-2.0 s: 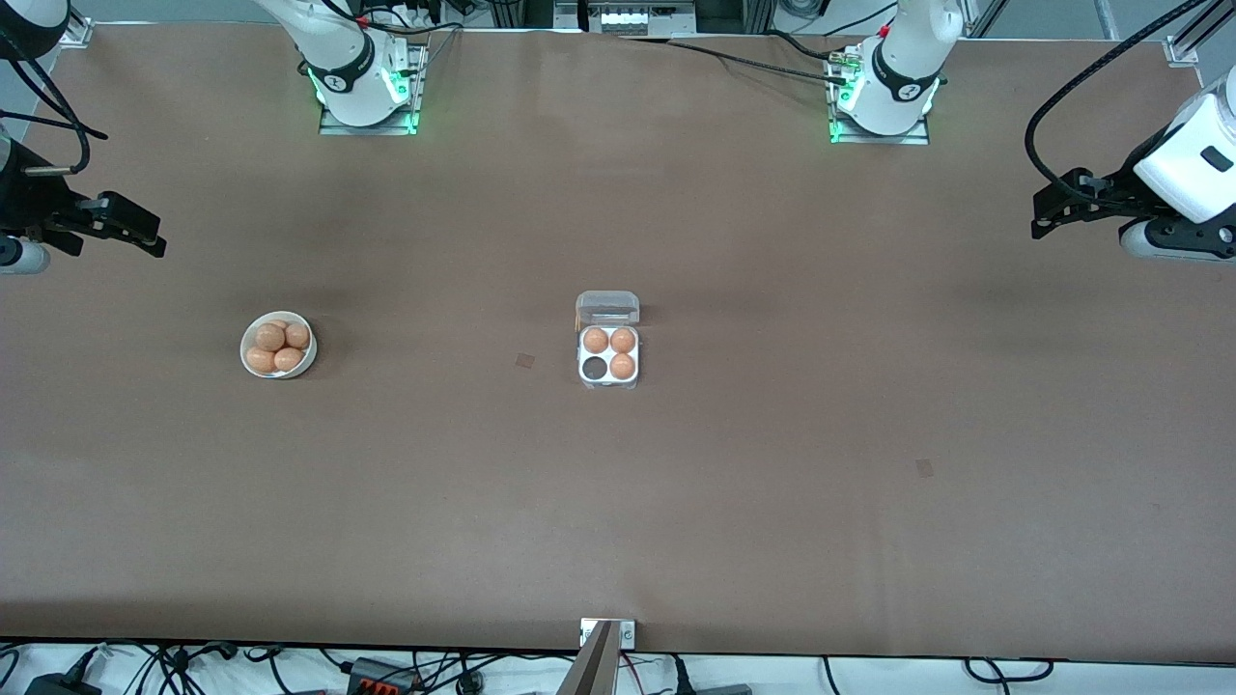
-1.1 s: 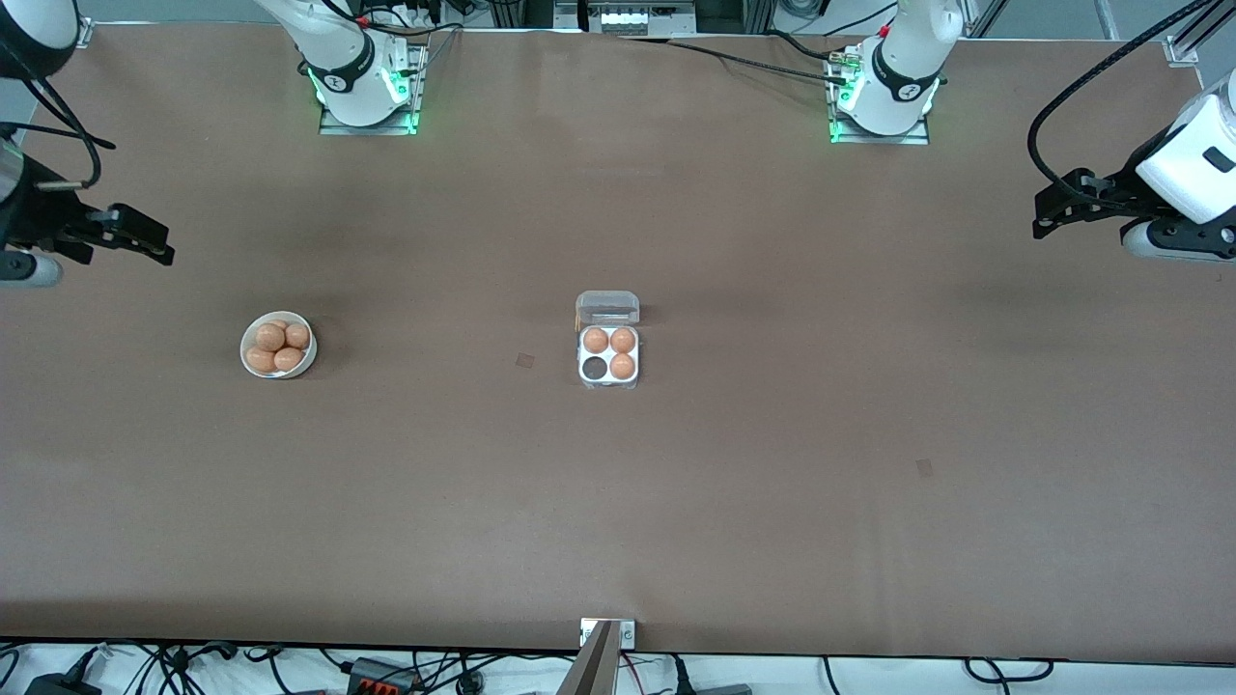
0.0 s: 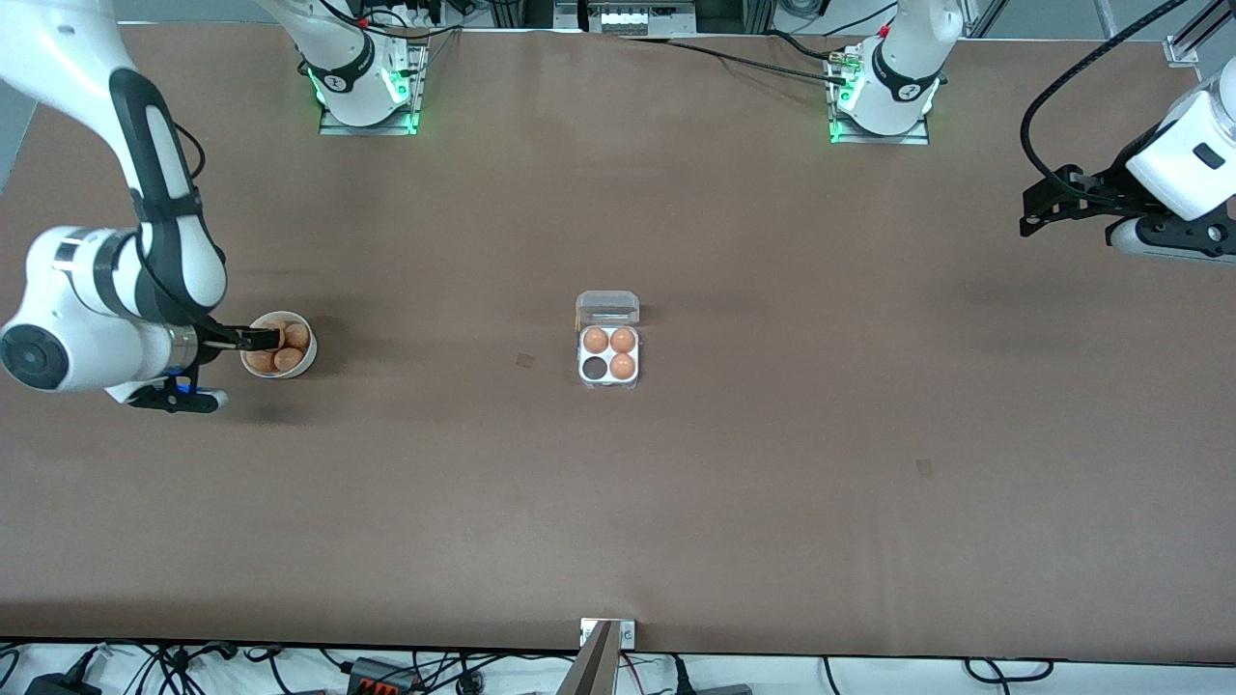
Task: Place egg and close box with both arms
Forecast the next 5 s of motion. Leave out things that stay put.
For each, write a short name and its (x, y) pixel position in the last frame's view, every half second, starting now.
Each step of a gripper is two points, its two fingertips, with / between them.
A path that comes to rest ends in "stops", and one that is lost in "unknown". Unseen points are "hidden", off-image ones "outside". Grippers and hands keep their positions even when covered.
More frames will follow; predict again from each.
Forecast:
brown egg: (270, 338) (270, 338) (270, 338) (270, 338) (270, 338) (267, 343) (287, 357) (405, 361) (525, 366) (581, 365) (591, 363)
robot's right gripper: (220, 329)/(273, 334) (229, 329)/(280, 335) (241, 329)/(285, 334) (246, 334)/(285, 338) (256, 335)/(282, 337) (252, 338)/(277, 340) (271, 351)/(300, 349) (442, 357)/(471, 356) (523, 360)/(550, 358) (567, 359)/(592, 356) (579, 354)/(604, 354)

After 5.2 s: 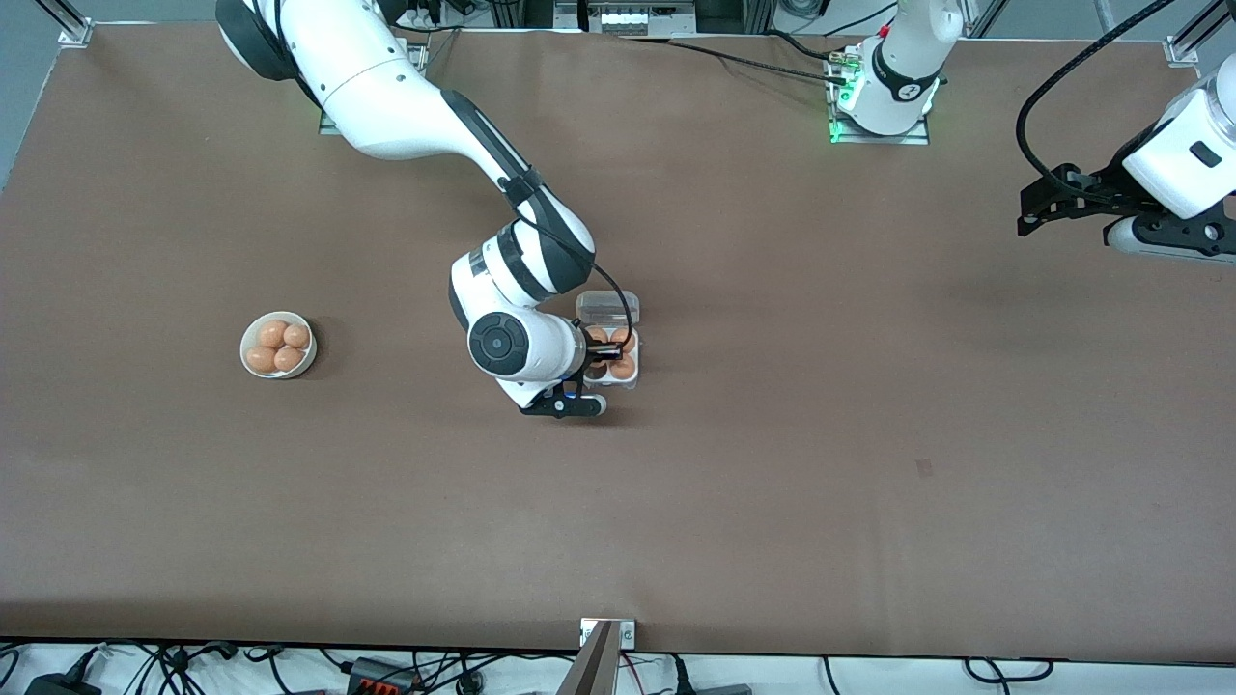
robot's left gripper: (1023, 229)/(1103, 238) (1023, 229)/(1103, 238) (1023, 229)/(1103, 239) (1023, 229)/(1103, 239) (1023, 229)/(1103, 238) (1021, 228)/(1100, 238) (1021, 226)/(1099, 236) (1031, 229)/(1105, 237) (1030, 230)/(1104, 238) (1047, 231)/(1117, 237) (1049, 232)/(1119, 237)
robot's right gripper: (583, 352)/(607, 352) (582, 355)/(607, 355) (574, 357)/(607, 358) (539, 366)/(594, 364) (422, 375)/(489, 372) (319, 372)/(390, 375) (207, 371)/(278, 382) (78, 341)/(152, 350) (85, 312)/(162, 316) (108, 262)/(182, 264) (107, 263)/(181, 265)

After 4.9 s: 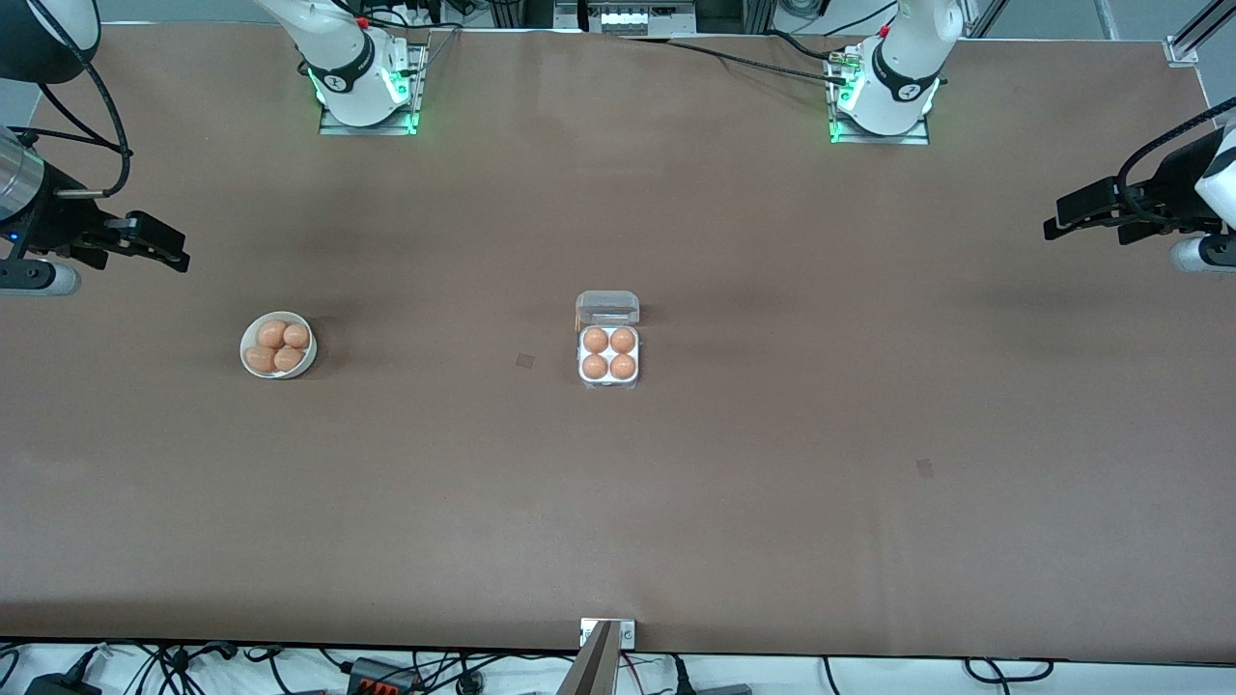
robot's left gripper: (1049, 232)/(1118, 237) (1049, 232)/(1119, 237) (1050, 232)/(1119, 237) (1054, 233)/(1124, 237) (1055, 233)/(1124, 237) (1056, 232)/(1125, 236) (1056, 232)/(1125, 236) (1052, 232)/(1122, 236) (1021, 227)/(1091, 237) (1018, 233)/(1089, 242) (973, 216)/(1000, 222)

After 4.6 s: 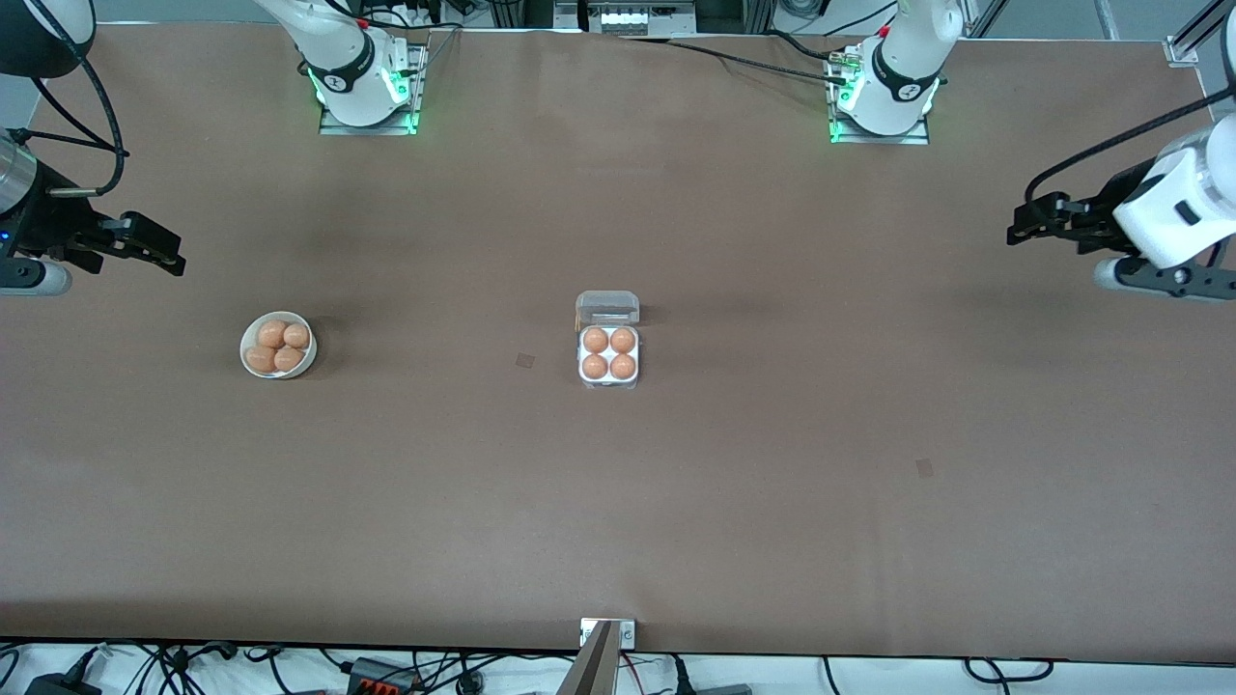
robot's left gripper: (1011, 236)/(1077, 245) (949, 211)/(963, 214) (818, 219)/(819, 219) (668, 238)/(669, 238) (613, 253)/(614, 253) (608, 304)/(609, 304) (625, 333)/(626, 333) (772, 322)/(774, 322) (892, 255)/(944, 263) (1015, 246)/(1093, 247) (1007, 230)/(1086, 233)
robot's right gripper: (102, 266)/(177, 268) (102, 266)/(178, 268) (102, 266)/(177, 268) (97, 266)/(173, 268) (95, 266)/(171, 268) (95, 266)/(171, 268) (95, 266)/(172, 268) (97, 266)/(173, 268) (98, 261)/(175, 263) (96, 257)/(172, 260) (95, 242)/(171, 246)

